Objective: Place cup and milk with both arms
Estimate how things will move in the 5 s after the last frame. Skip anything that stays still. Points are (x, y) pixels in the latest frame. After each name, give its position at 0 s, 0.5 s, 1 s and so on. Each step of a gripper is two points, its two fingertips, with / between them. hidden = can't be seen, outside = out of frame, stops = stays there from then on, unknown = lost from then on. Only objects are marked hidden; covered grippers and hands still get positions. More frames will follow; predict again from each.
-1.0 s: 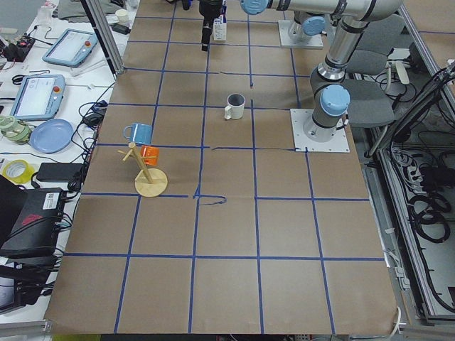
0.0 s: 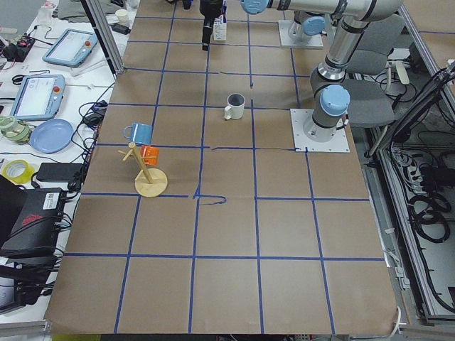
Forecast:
white mug: (235, 107) (235, 107) (235, 107) (235, 107) (235, 107) (235, 107) (233, 103) (228, 97) (222, 91) (217, 82) (211, 72)
left gripper: (205, 50)/(205, 45) (207, 51)/(208, 46) (209, 52)/(210, 47) (212, 71)/(212, 65) (217, 95)/(217, 87) (228, 108)/(227, 100) (231, 110)/(231, 103) (227, 102)/(227, 96) (223, 94)/(223, 89) (218, 85)/(218, 81) (212, 75)/(212, 71)

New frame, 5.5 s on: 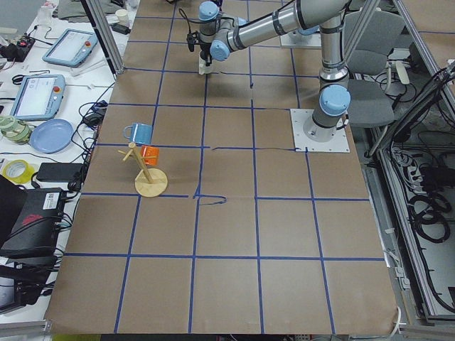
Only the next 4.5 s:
blue and white milk carton: hidden hidden hidden (207, 36) (205, 41) (204, 43) stops
left gripper: (207, 65)/(207, 62) (206, 69)/(206, 64) (200, 68)/(200, 63) (198, 65)/(198, 58) (202, 62)/(203, 56) stops
right gripper: (218, 13)/(218, 9) (214, 17)/(214, 13) (211, 22)/(211, 18) (207, 27)/(207, 23) (205, 32)/(205, 28) (204, 33)/(204, 28) (204, 33)/(204, 28) (204, 33)/(204, 27) (204, 26)/(204, 20) (204, 20)/(204, 14)

